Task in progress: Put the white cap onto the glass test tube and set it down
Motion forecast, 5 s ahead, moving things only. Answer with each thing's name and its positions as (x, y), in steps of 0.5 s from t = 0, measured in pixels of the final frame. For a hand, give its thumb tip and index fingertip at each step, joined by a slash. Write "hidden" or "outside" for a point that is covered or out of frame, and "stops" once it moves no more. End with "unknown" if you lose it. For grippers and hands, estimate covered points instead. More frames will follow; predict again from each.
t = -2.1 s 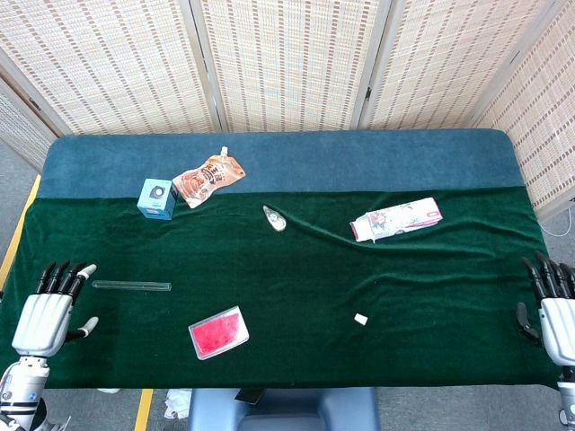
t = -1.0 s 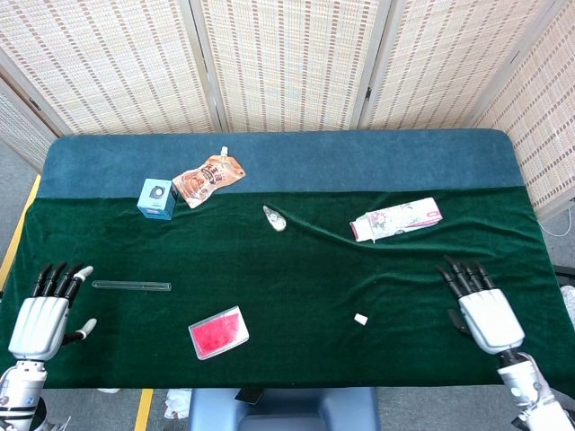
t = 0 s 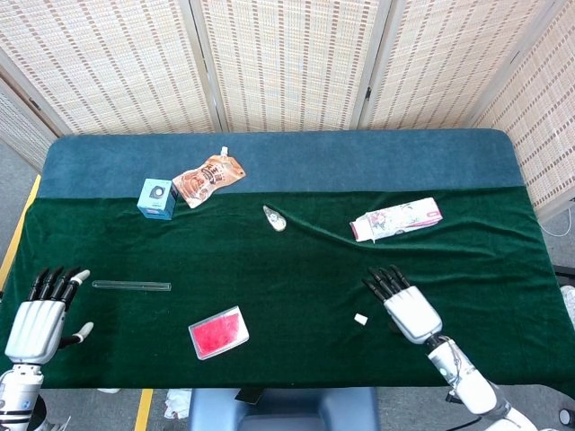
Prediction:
white cap: (361, 319) (360, 319) (356, 317) (350, 312) stops
left robot hand: (92, 323)/(89, 271) (91, 323)/(88, 272) (92, 324)/(89, 273) (93, 325)/(90, 274) (95, 322)/(93, 272) (102, 312)/(103, 267) (125, 295)/(130, 270) (135, 294)/(136, 274) (135, 293)/(136, 277) stops
right robot hand: (392, 325)/(364, 280) (373, 322)/(347, 282) (362, 319)/(335, 279) (354, 313)/(328, 272) (357, 308)/(331, 266) (375, 303)/(350, 256) (397, 296)/(376, 244) (398, 298)/(377, 247) (400, 298)/(380, 247) stops

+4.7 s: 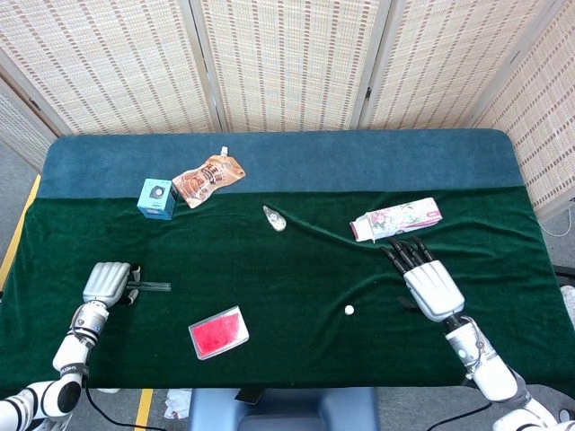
white cap: (349, 310) (349, 310) (349, 310) (349, 310) (349, 310) (349, 310) (349, 310) (348, 310) (338, 293) (314, 277) (282, 284)
glass test tube: (132, 286) (134, 283) (140, 284) (144, 286) (142, 289) (141, 289) (140, 290) (140, 289) (156, 283) (190, 280) (211, 284)
left robot hand: (137, 291)/(137, 279) (139, 288)/(140, 277) (146, 290)/(147, 278) (150, 292)/(152, 280) (149, 295)/(151, 283) (148, 295)/(150, 284) (148, 296)/(149, 285) (148, 296)/(150, 285) (165, 291)/(168, 279) (201, 287)/(204, 275) (224, 290)/(227, 278)
right robot hand: (400, 299)/(381, 247) (402, 295)/(383, 243) (393, 311)/(377, 273) (384, 322)/(369, 296) (371, 321)/(355, 297) (358, 318)/(344, 299) (354, 315)/(342, 302) (351, 315)/(342, 304) (342, 298)/(334, 286) (319, 282)/(311, 270) (288, 290)/(279, 277)

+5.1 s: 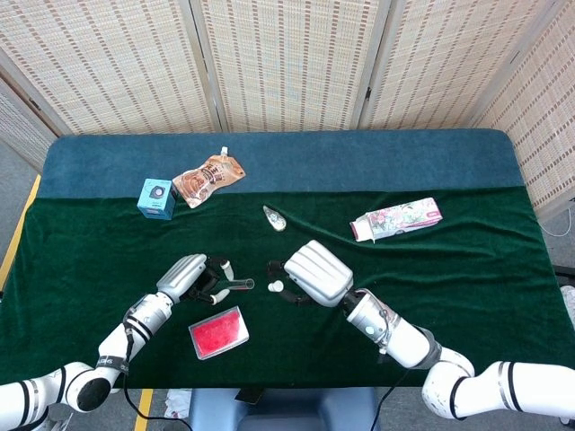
white cap: (276, 286) (262, 288) (259, 288) (258, 287) (258, 287) (258, 287) (256, 288) (255, 288) (253, 289) (243, 284) (232, 278)
glass test tube: (215, 285) (219, 287) (219, 288) (219, 288) (219, 288) (219, 288) (219, 288) (217, 288) (215, 285) (205, 277) (195, 272)
left robot hand: (227, 291)/(231, 278) (233, 293)/(236, 280) (234, 295)/(237, 282) (234, 295)/(237, 282) (234, 295)/(237, 283) (234, 295)/(237, 283) (234, 295)/(237, 283) (233, 294)/(236, 282) (227, 292)/(231, 280) (211, 284)/(213, 272) (199, 277)/(199, 267)
right robot hand: (281, 293)/(272, 279) (268, 294)/(258, 281) (264, 293)/(253, 281) (263, 293)/(253, 280) (263, 293)/(252, 280) (263, 293)/(252, 280) (262, 293)/(250, 281) (260, 294)/(248, 281) (259, 292)/(237, 268) (282, 276)/(256, 242) (351, 258)/(330, 219)

